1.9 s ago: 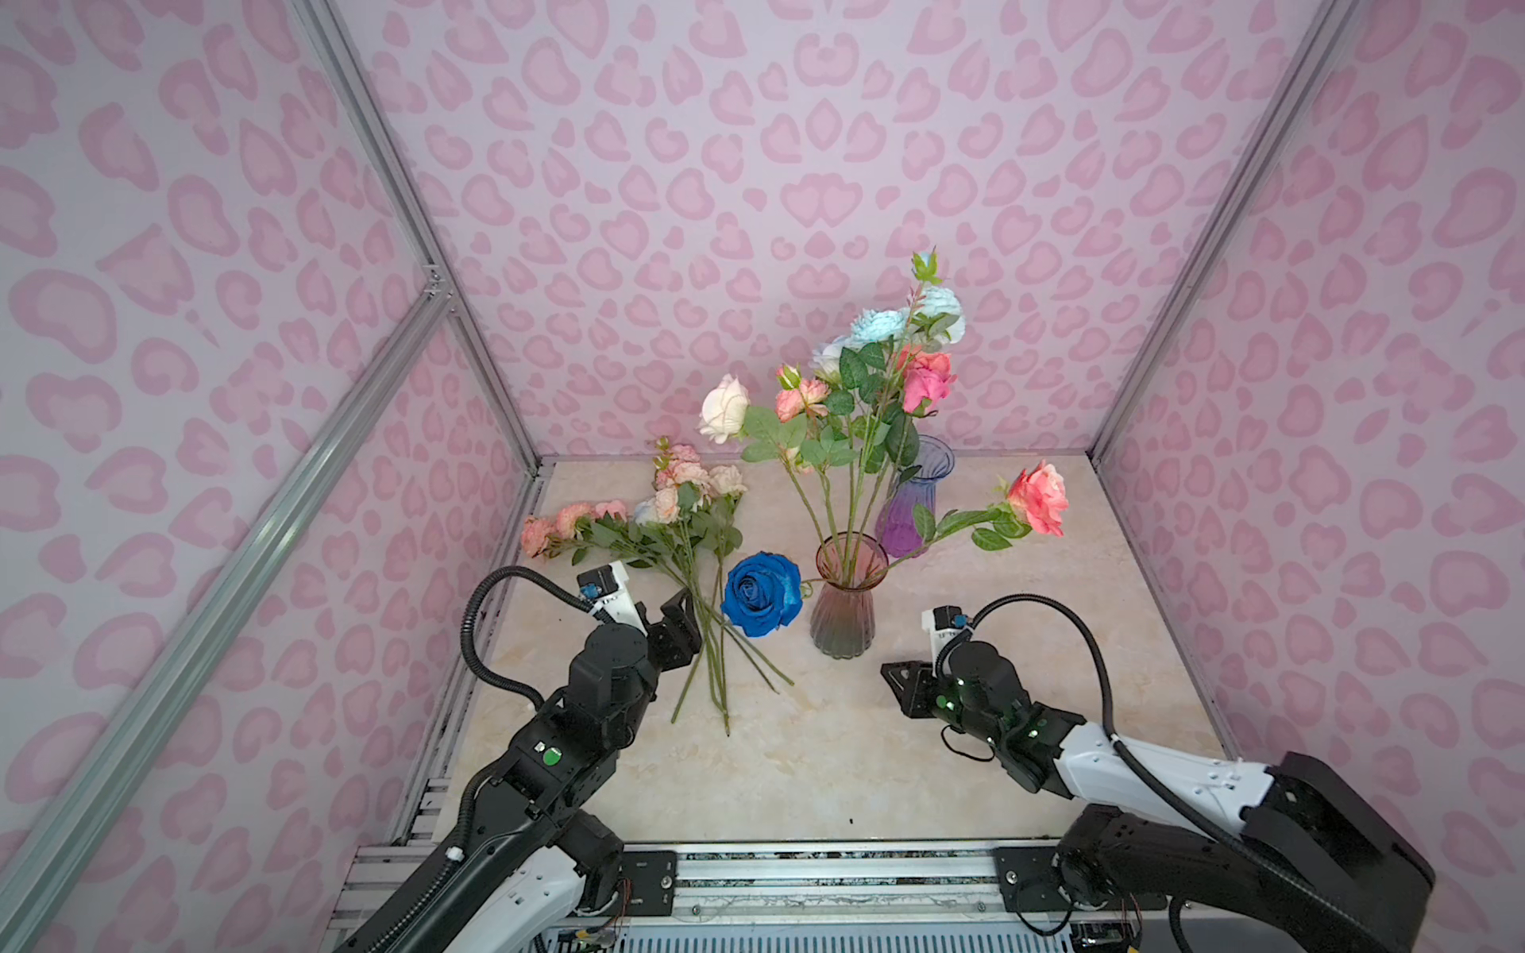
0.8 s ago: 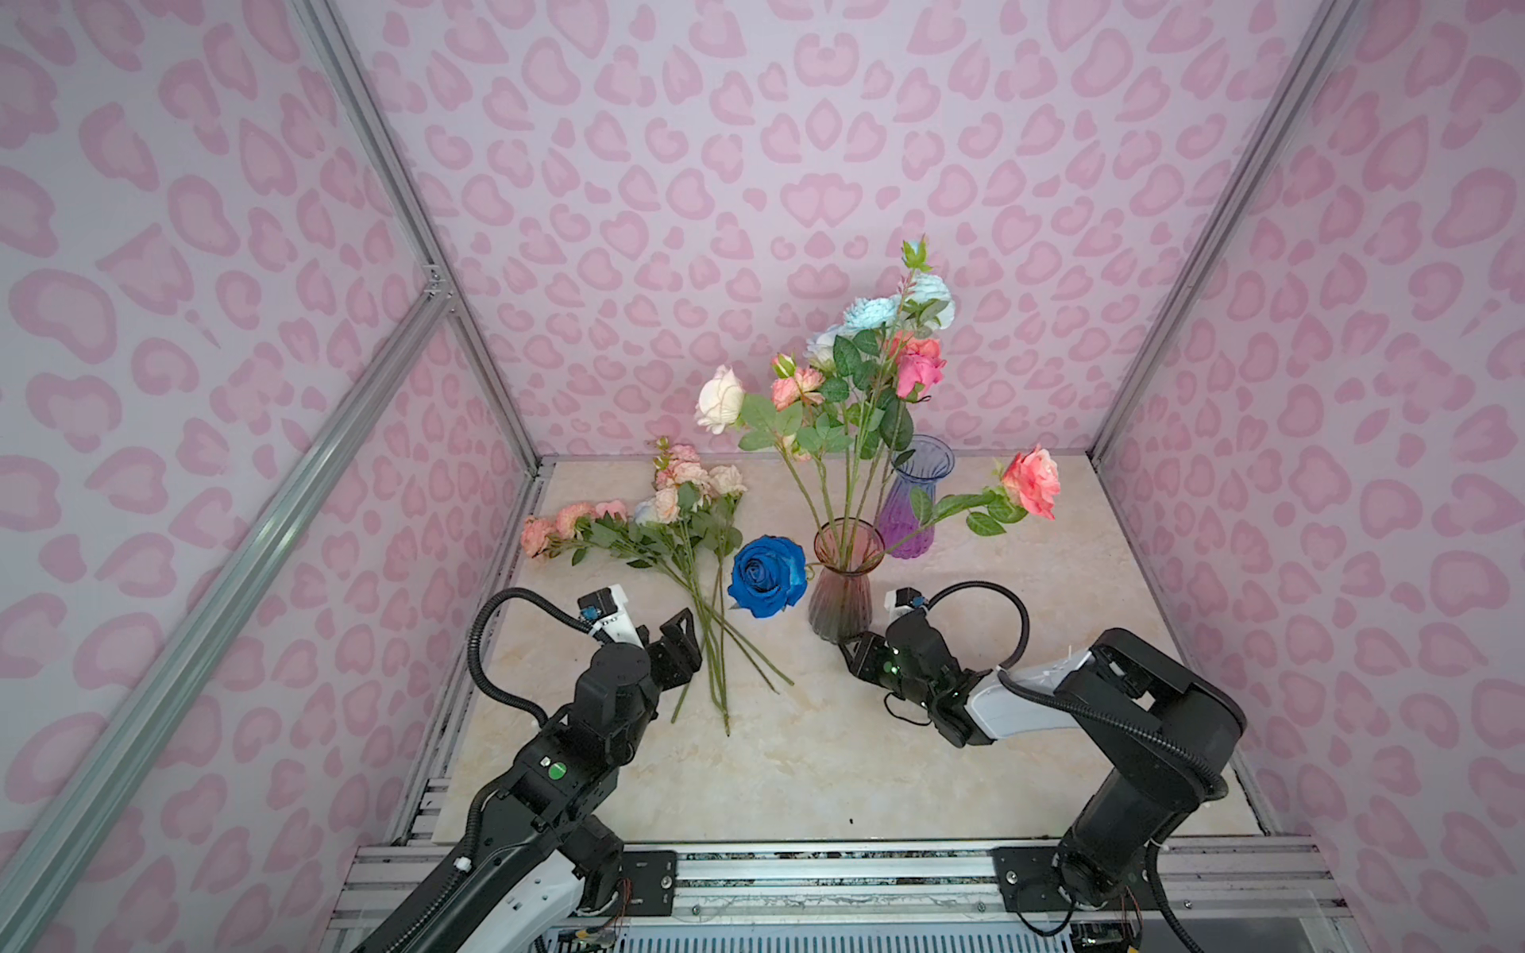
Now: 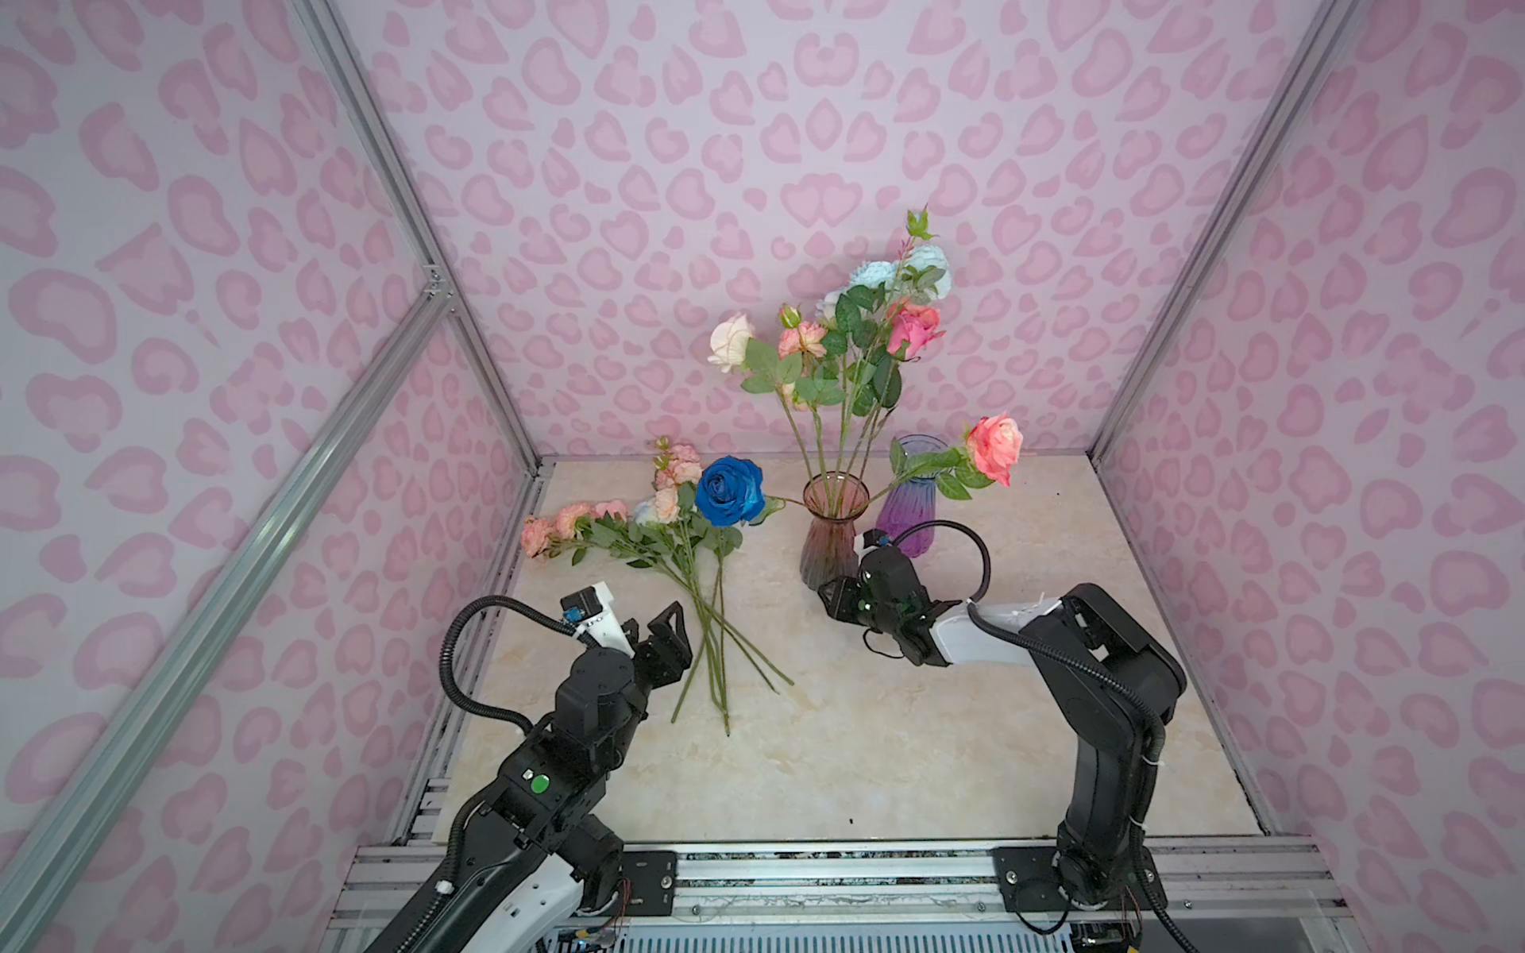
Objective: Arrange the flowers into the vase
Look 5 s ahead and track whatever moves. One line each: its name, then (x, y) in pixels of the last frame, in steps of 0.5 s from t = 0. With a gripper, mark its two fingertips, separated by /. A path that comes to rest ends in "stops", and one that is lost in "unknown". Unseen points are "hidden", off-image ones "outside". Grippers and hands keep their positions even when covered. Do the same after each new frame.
red glass vase with bouquet: (832, 531) (820, 510) (813, 498) stops
robot's right gripper: (819, 588)/(836, 592) (814, 570)/(831, 572) (809, 554)/(827, 557) (812, 567)/(831, 569) (877, 566)/(900, 566) (972, 483)/(1007, 495) (947, 448)/(973, 463) (939, 443)/(957, 455) (936, 447)/(948, 454) (937, 451)/(943, 455) (942, 459)/(948, 462)

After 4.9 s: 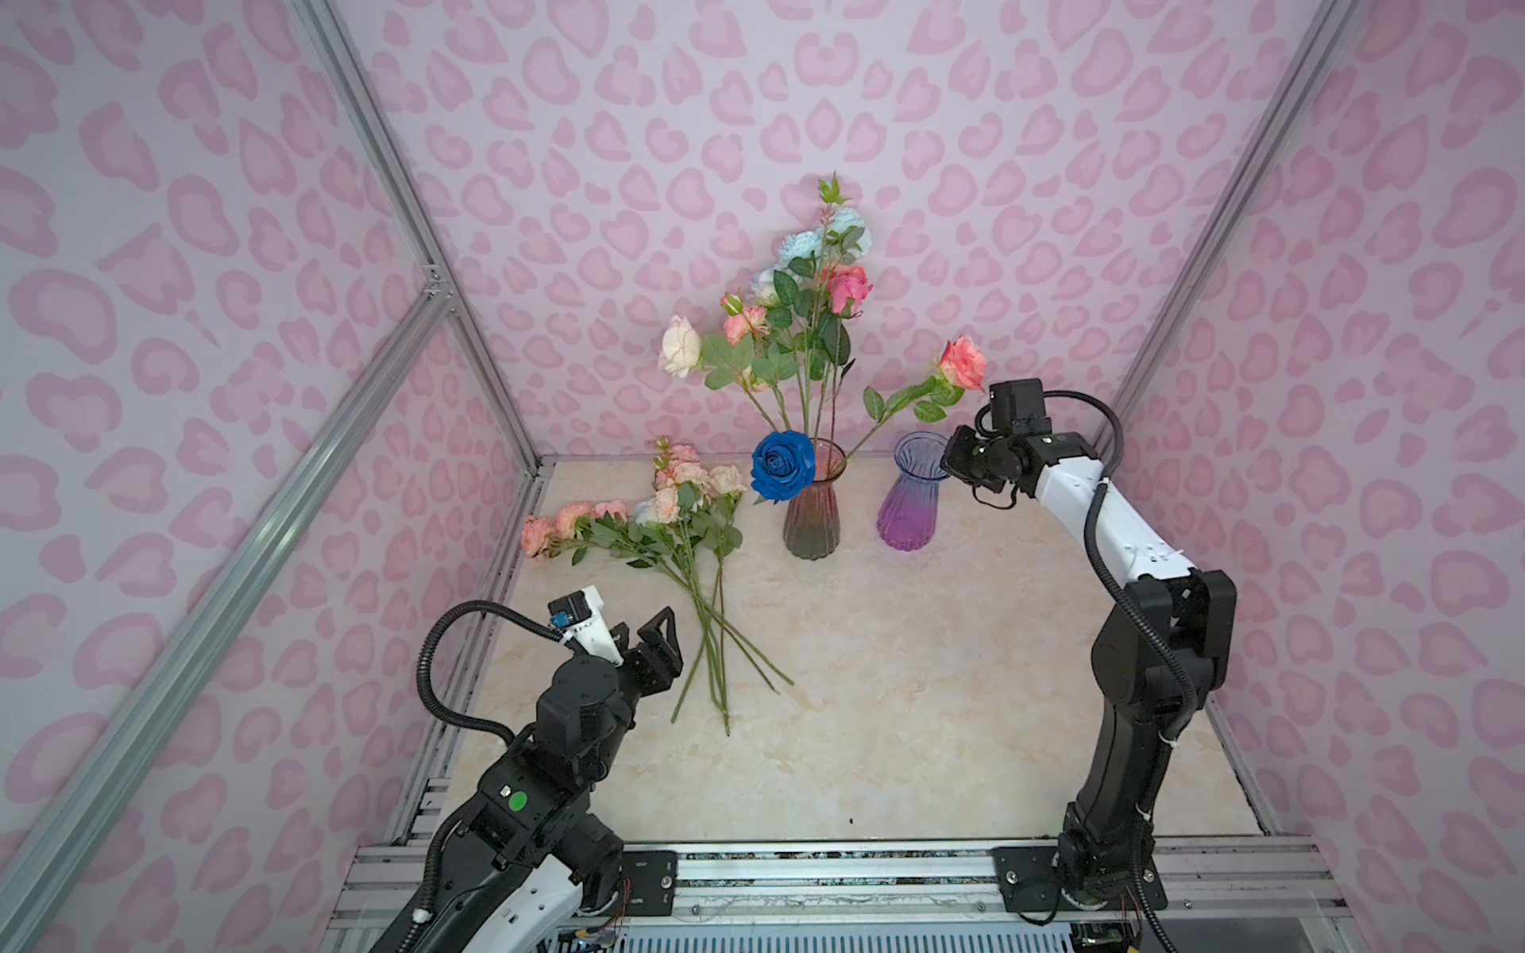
purple glass vase: (913, 491) (913, 491) (918, 499) (921, 537) (906, 595) (893, 626) stops
robot's left gripper: (627, 624)/(670, 610) (627, 623)/(670, 608) (628, 623)/(671, 609) (633, 624)/(676, 609) (639, 623)/(681, 609) (644, 622)/(685, 608) (641, 613)/(682, 597) (654, 558)/(691, 542) (658, 586)/(681, 573) (644, 574)/(660, 558) (655, 571)/(665, 560)
robot's right gripper: (942, 459)/(947, 462) (942, 459)/(947, 462) (946, 466)/(951, 469) (960, 504)/(965, 507) (940, 564)/(946, 566) (923, 588)/(929, 590) (912, 569)/(931, 574) (973, 546)/(998, 550) (963, 581)/(986, 584) (968, 583)/(993, 586) (976, 585)/(999, 589)

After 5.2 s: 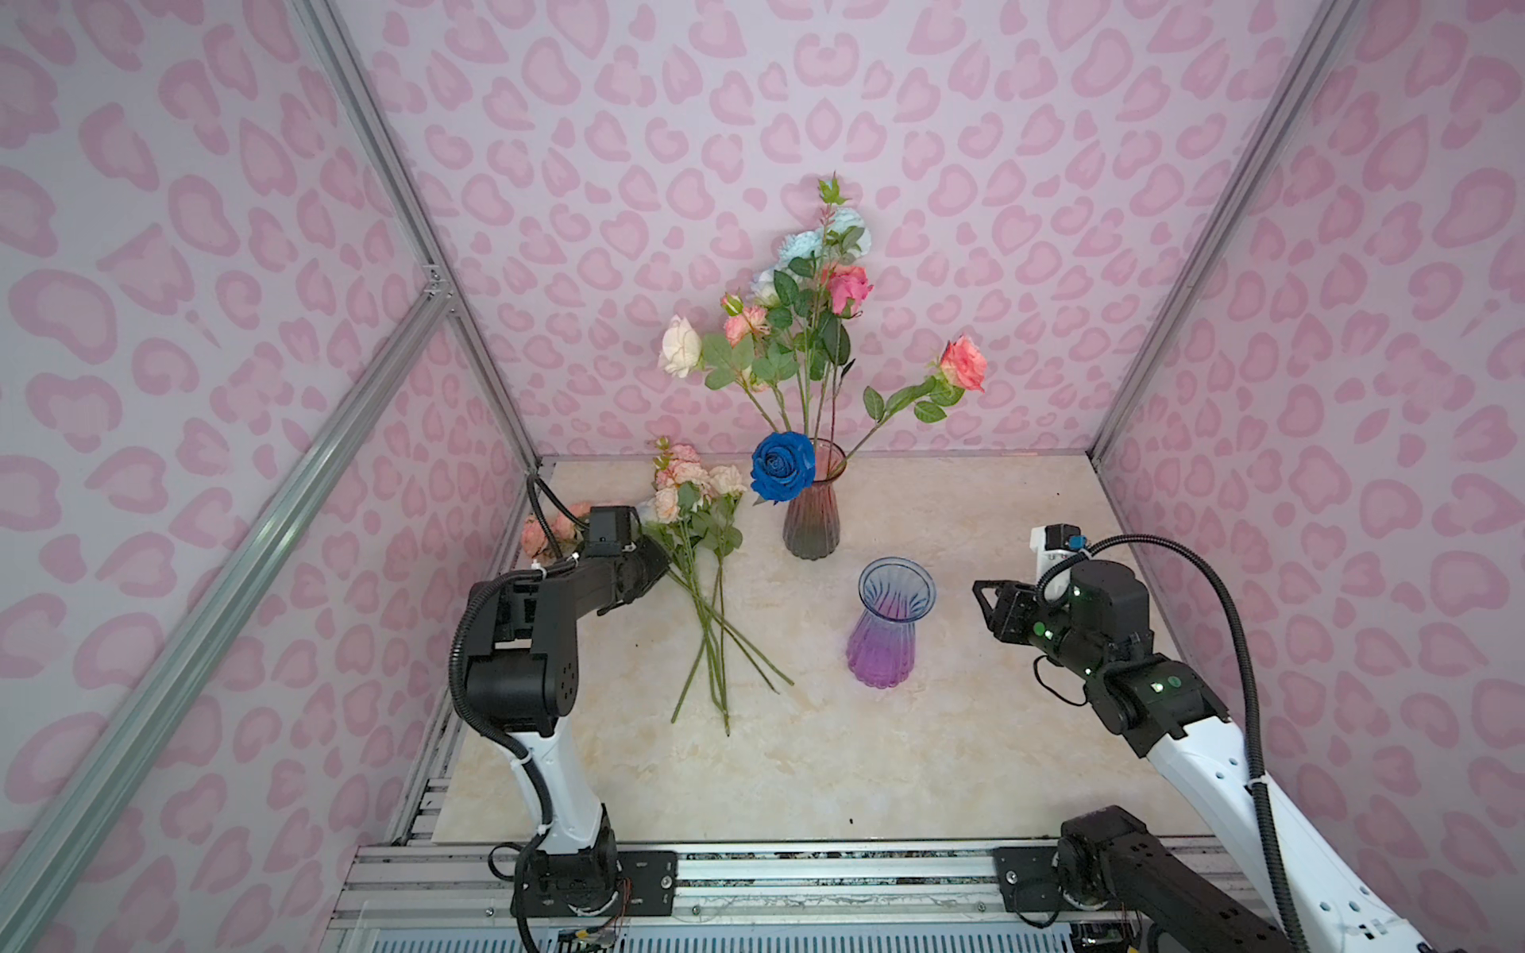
peach flower stem with two blooms: (629, 562) (636, 550) (576, 494) (512, 434) (510, 362) (653, 276) (805, 253) (934, 279) (958, 347) (985, 423) (1018, 456)
robot's left gripper: (656, 569)/(665, 559) (655, 560)/(657, 558) (637, 536)/(639, 534) (596, 489)/(599, 488) (610, 465)/(614, 465) (742, 446)/(745, 448) (869, 442)/(873, 445) (960, 415)/(964, 419) (963, 463)/(967, 465) (956, 513)/(969, 522) (936, 535)/(948, 542)

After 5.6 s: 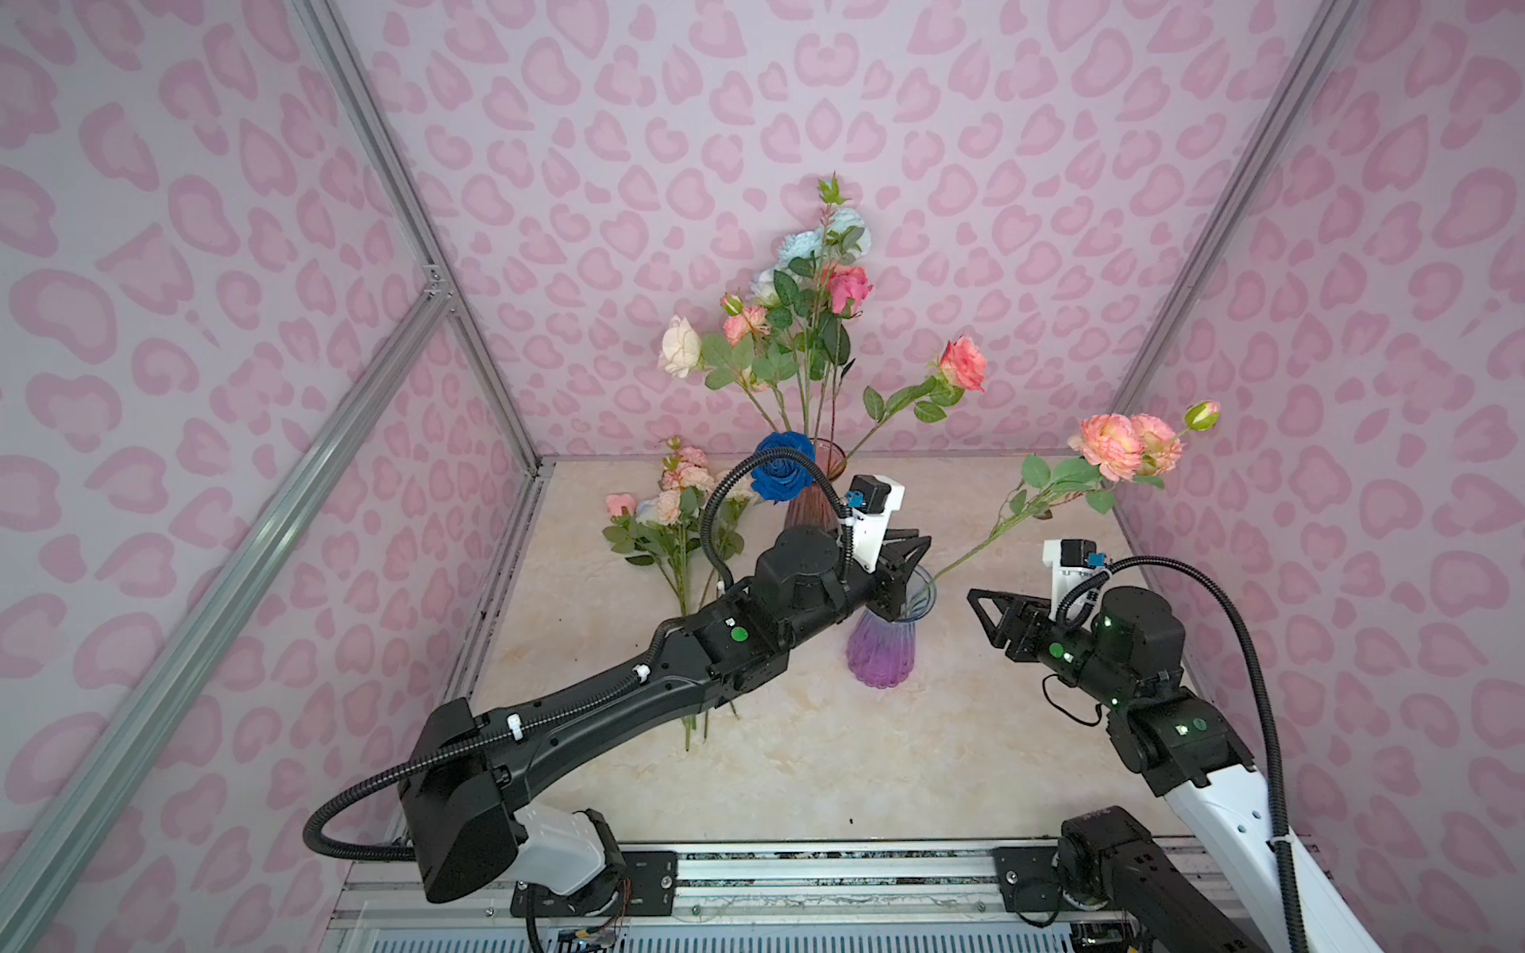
pale blue and white rose: (674, 574) (674, 574) (674, 574) (674, 574) (674, 573) (672, 569) (671, 565) (666, 552) (656, 526) (645, 501) (763, 455)
robot's left gripper: (919, 534)/(931, 541) (841, 533)/(853, 540) (672, 582)/(691, 576) (674, 563)/(684, 559) (663, 572)/(671, 568) (667, 562)/(676, 558) (671, 553)/(674, 552) (651, 518)/(654, 517) (640, 514)/(643, 514) (650, 525)/(653, 526) (818, 461)/(821, 464)
robot's right gripper: (971, 593)/(995, 596) (971, 608)/(995, 611) (959, 609)/(983, 613) (958, 613)/(982, 617) (955, 614)/(979, 617) (955, 614)/(979, 617) (955, 611)/(980, 614) (959, 603)/(983, 606) (962, 611)/(984, 612) (940, 646)/(960, 642) (936, 645)/(968, 641)

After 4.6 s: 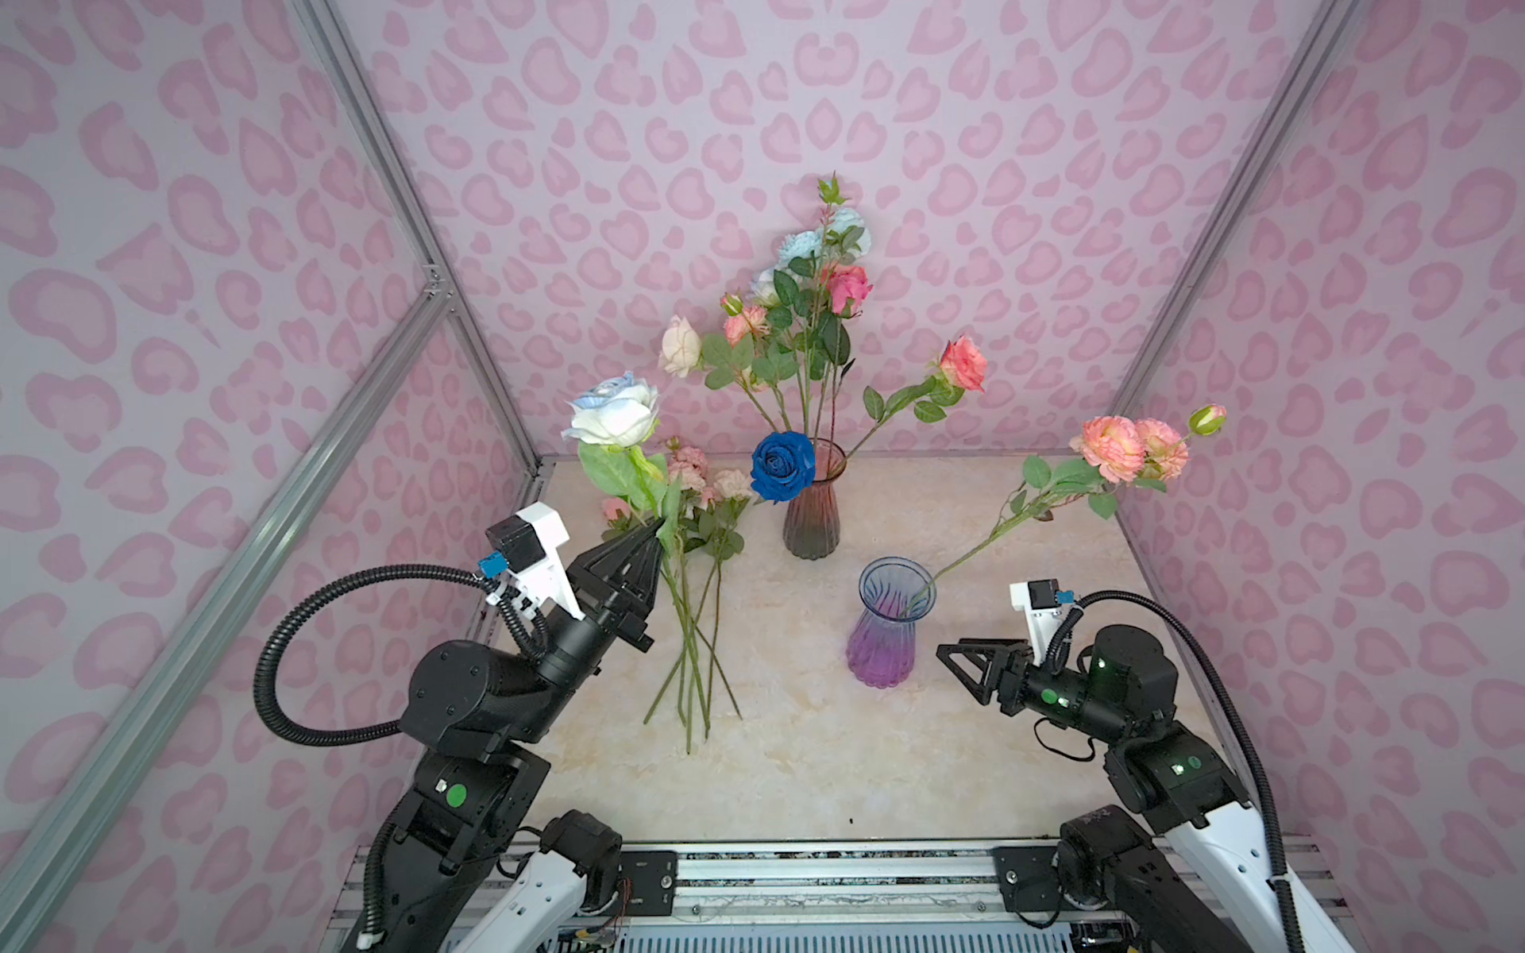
pale blue and white rose: (643, 496) (793, 445) (914, 414) (921, 459) (928, 503) (912, 522) (895, 515) stops
robot's left gripper: (665, 519)/(668, 521) (843, 442)/(847, 445) (929, 416)/(932, 419) (948, 458)/(952, 461) (942, 512)/(953, 521) (918, 525)/(946, 544) (886, 540)/(936, 574) (863, 568)/(920, 618) (706, 601)/(718, 602) (666, 555)/(677, 549) (706, 579)/(720, 577)

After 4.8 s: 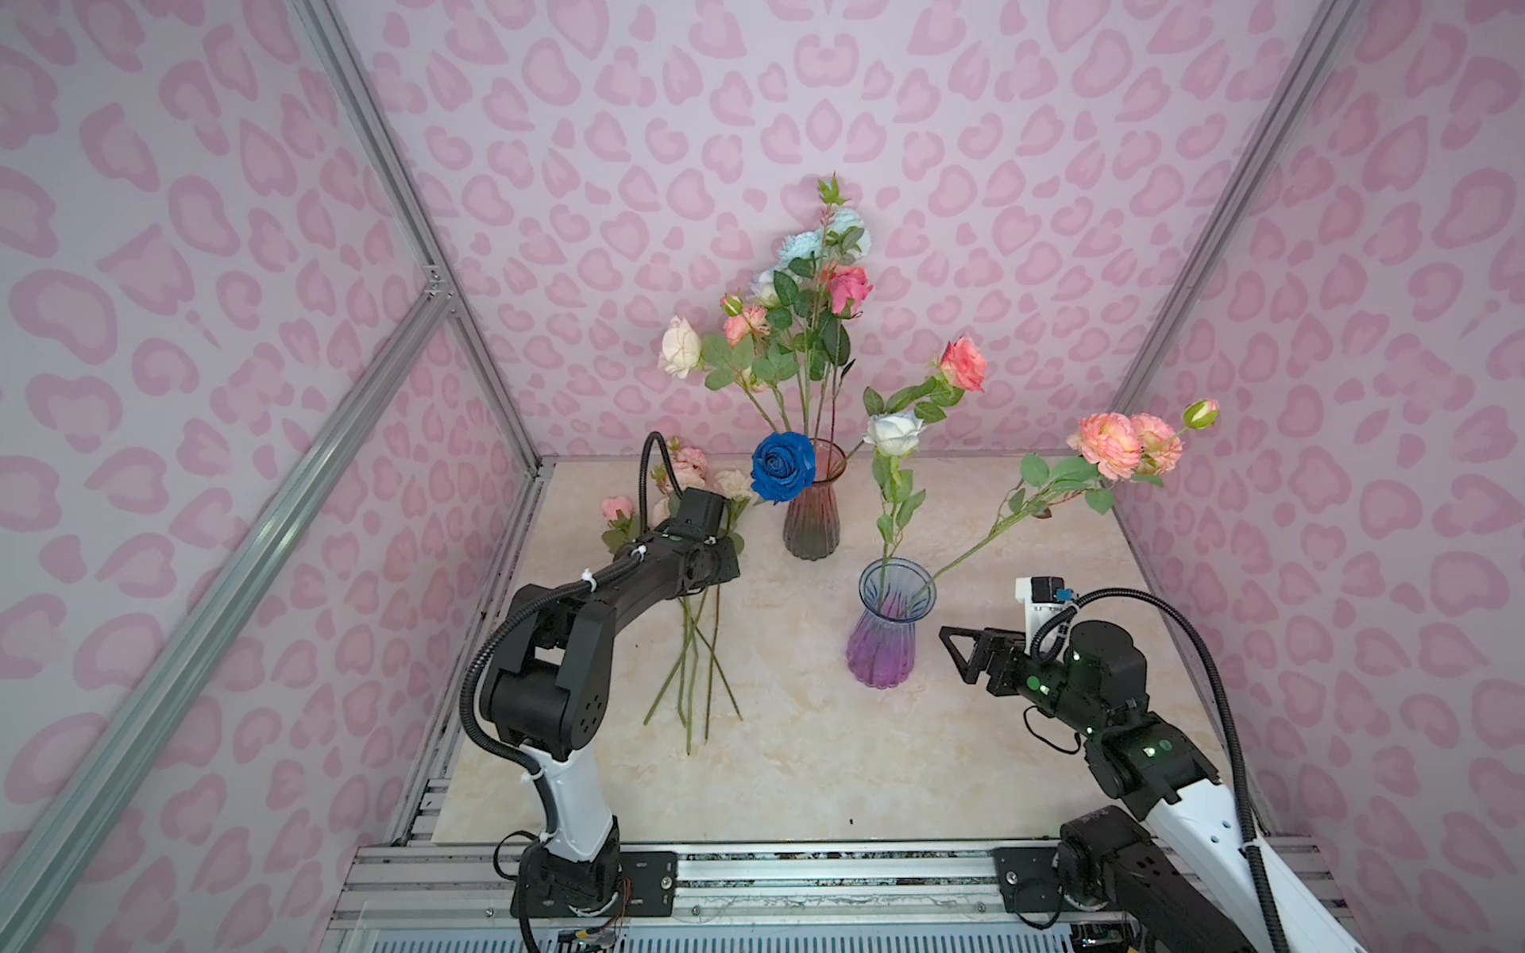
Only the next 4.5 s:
cream rose: (710, 572) (710, 572) (707, 562) (689, 528) (643, 509) (776, 455) (910, 401) (1008, 377) (1031, 400) (967, 451)
robot's left gripper: (709, 566)/(722, 563) (708, 574)/(714, 573) (711, 561)/(714, 561) (692, 541)/(695, 540) (641, 548)/(645, 547) (658, 474)/(662, 476) (856, 474)/(859, 478) (959, 486)/(962, 490) (967, 462)/(972, 465) (942, 519)/(945, 521)
robot's right gripper: (942, 631)/(982, 633) (940, 631)/(981, 634) (942, 630)/(982, 632) (945, 619)/(985, 620) (941, 615)/(979, 617) (943, 612)/(982, 613) (949, 603)/(990, 601) (957, 604)/(1001, 602) stops

